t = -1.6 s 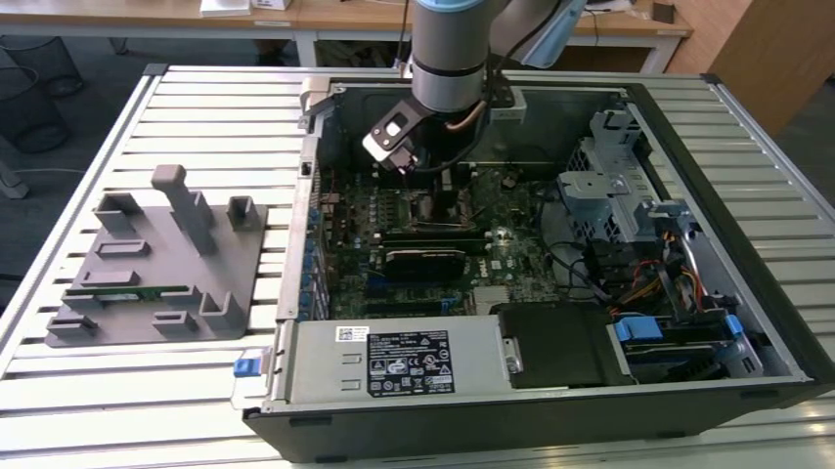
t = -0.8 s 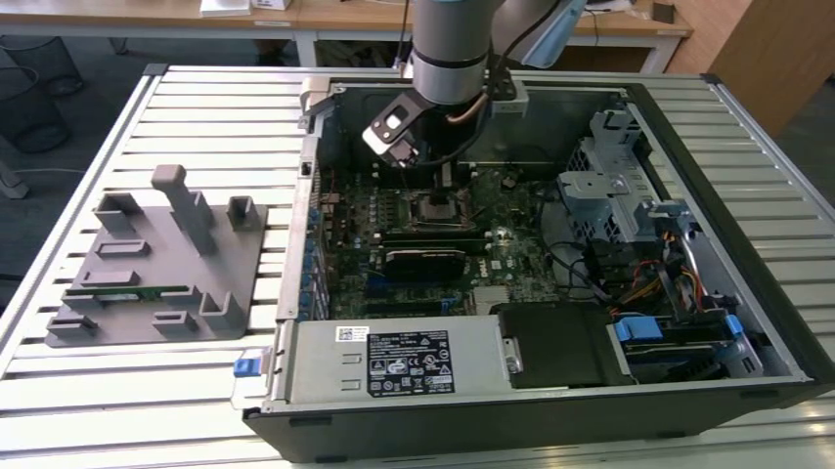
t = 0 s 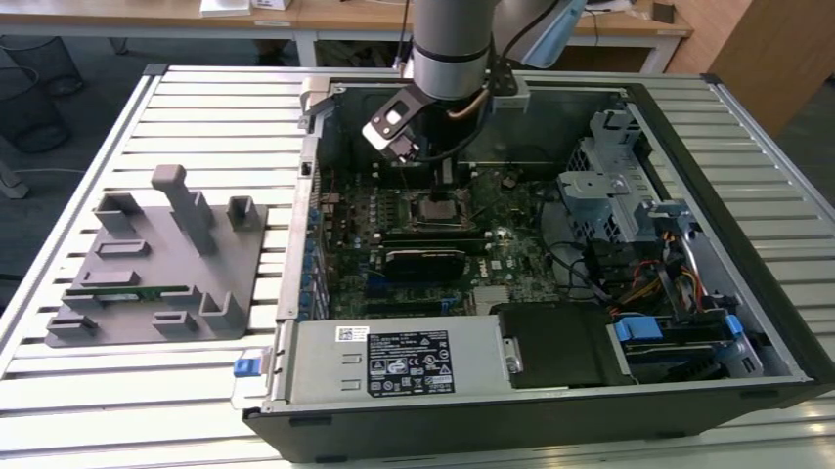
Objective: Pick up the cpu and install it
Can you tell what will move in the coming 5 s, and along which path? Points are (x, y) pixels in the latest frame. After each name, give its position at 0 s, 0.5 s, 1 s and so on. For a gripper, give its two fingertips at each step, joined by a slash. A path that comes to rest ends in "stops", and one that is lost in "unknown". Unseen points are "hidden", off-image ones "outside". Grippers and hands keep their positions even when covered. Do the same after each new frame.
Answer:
gripper: (438, 205)/(438, 205) (438, 203)/(438, 203) (438, 202)/(438, 201) (439, 200)/(438, 200) (439, 199)/(439, 199) (439, 197)/(439, 197) (440, 191)/(439, 191) (440, 192)/(440, 191) (441, 192)/(441, 191) (442, 182)/(442, 181) (451, 180)/(451, 180)

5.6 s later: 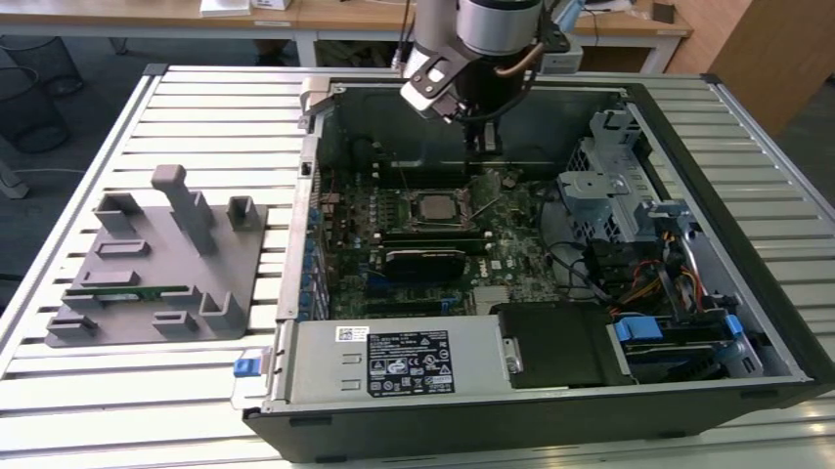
metal CPU socket load plate: (481, 198) (481, 198) (481, 198) (481, 198) (481, 198) (481, 198) (474, 195) (465, 193) (454, 193) (447, 196) (441, 200)
gripper: (470, 180)/(470, 179) (486, 179)/(486, 179) (497, 180)/(497, 179) (509, 180)/(509, 180) (511, 184)/(511, 183) (510, 188)/(510, 188) (499, 191)/(499, 191) (483, 193)/(483, 192) (473, 196)/(473, 195) (468, 198)/(468, 198) (456, 201)/(456, 201)

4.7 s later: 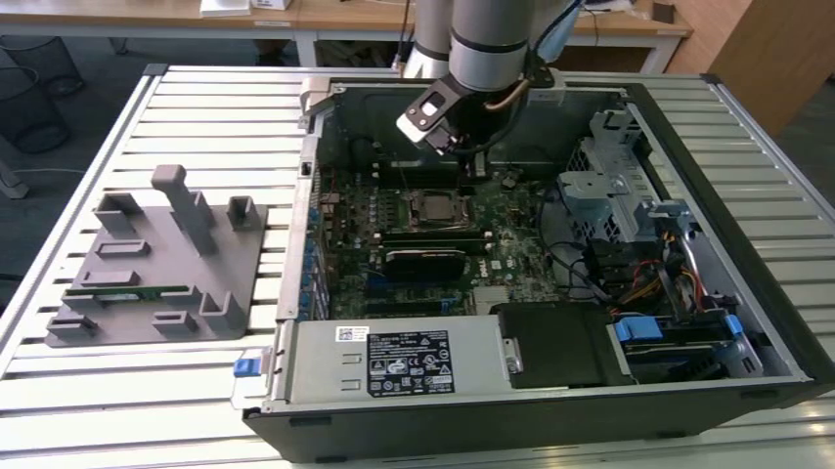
gripper: (464, 199)/(464, 199) (451, 202)/(450, 202) (439, 204)/(438, 203) (432, 205)/(432, 205) (426, 207)/(426, 206) stops

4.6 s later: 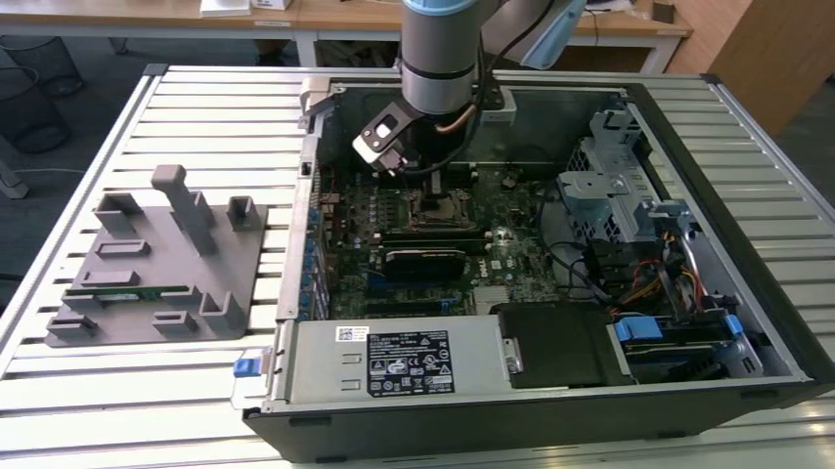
gripper: (429, 213)/(429, 212) (429, 211)/(429, 211) (429, 207)/(429, 206) (430, 201)/(430, 201) (433, 201)/(433, 201) (438, 201)/(438, 201) (441, 201)/(441, 201) (441, 201)/(441, 201) (441, 198)/(441, 197) (441, 194)/(441, 194) (434, 194)/(434, 194)

